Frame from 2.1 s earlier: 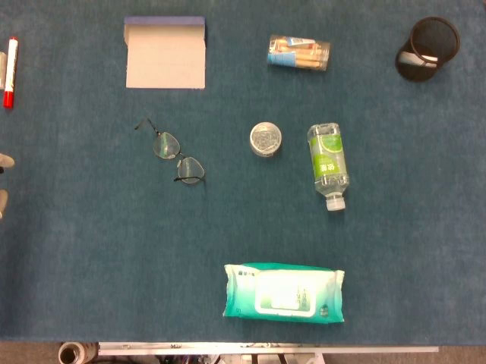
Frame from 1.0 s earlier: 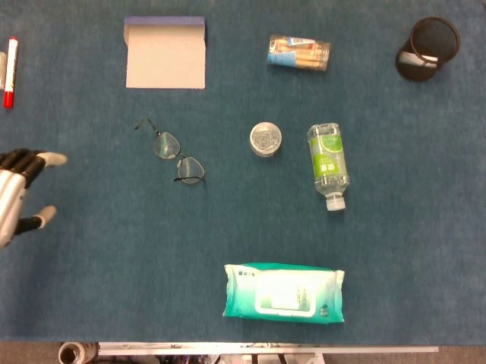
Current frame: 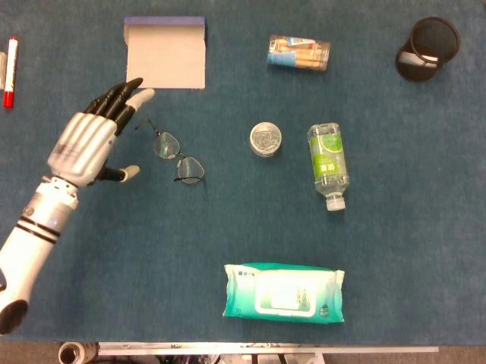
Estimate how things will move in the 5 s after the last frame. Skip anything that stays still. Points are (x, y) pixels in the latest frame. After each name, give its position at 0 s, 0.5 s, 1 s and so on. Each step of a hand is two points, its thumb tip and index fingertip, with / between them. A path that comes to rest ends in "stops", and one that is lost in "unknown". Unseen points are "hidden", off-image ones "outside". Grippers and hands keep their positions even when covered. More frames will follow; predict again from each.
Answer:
wire-rimmed eyeglasses: (175, 155) (175, 155) (175, 155) (175, 155) (175, 155) (175, 155) (175, 154) (175, 154) (175, 154) (174, 154) (163, 146)
five-fingered robot hand: (137, 168)/(153, 92) (156, 152)/(166, 74) (167, 137)/(167, 56) (165, 127)/(157, 45) (156, 120)/(143, 39) (145, 117)/(128, 36) (151, 122)/(135, 42) (160, 118)/(144, 37) (155, 112)/(137, 31) (140, 108)/(125, 29) (121, 105)/(103, 27)

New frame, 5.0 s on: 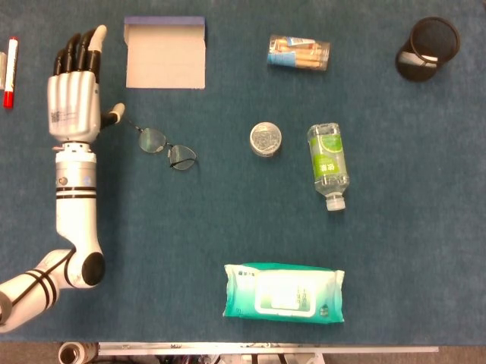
wire-rimmed eyeglasses: (163, 146) (143, 142) (131, 142) (131, 143) (131, 143) (131, 143) (130, 144) (126, 152) stops
five-fingered robot hand: (121, 105)/(103, 27) (91, 106)/(69, 28) (71, 109)/(46, 30) (77, 113)/(52, 33) (75, 117)/(48, 35) (64, 116)/(36, 35) (61, 114)/(35, 35) (78, 115)/(55, 37) (76, 111)/(52, 33) (82, 108)/(55, 30) (96, 112)/(67, 33)

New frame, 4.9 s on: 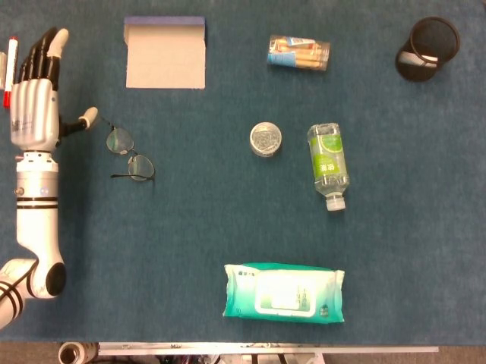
five-fingered robot hand: (94, 110)/(65, 31) (109, 126)/(84, 47) (121, 142)/(104, 65) (132, 155)/(123, 81) (137, 160)/(136, 89) (130, 157)/(129, 86) (108, 147)/(102, 72) (100, 163)/(93, 86) (121, 192)/(119, 113) (136, 186)/(135, 109) (139, 176)/(135, 98)

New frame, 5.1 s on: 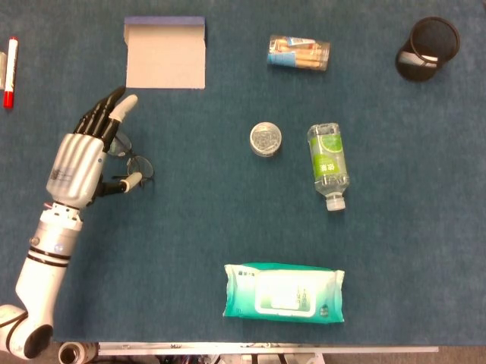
five-fingered robot hand: (140, 175)/(135, 97) (140, 167)/(134, 91) (139, 160)/(133, 85) (139, 155)/(135, 80) (136, 149)/(134, 75) (126, 144)/(124, 68) (124, 142)/(123, 68) (130, 144)/(131, 71) (136, 148)/(141, 78) (142, 151)/(149, 81) (133, 148)/(138, 77)

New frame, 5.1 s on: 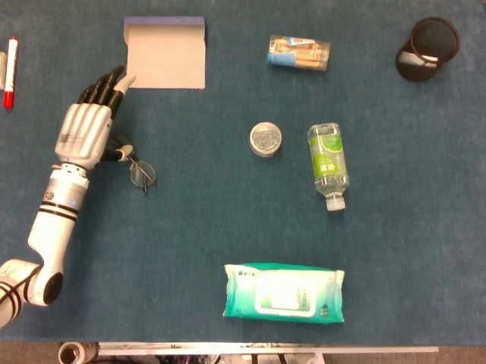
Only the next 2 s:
five-fingered robot hand: (131, 147)/(134, 76) (131, 149)/(134, 80) (132, 149)/(135, 79) (56, 159)/(53, 81) outside

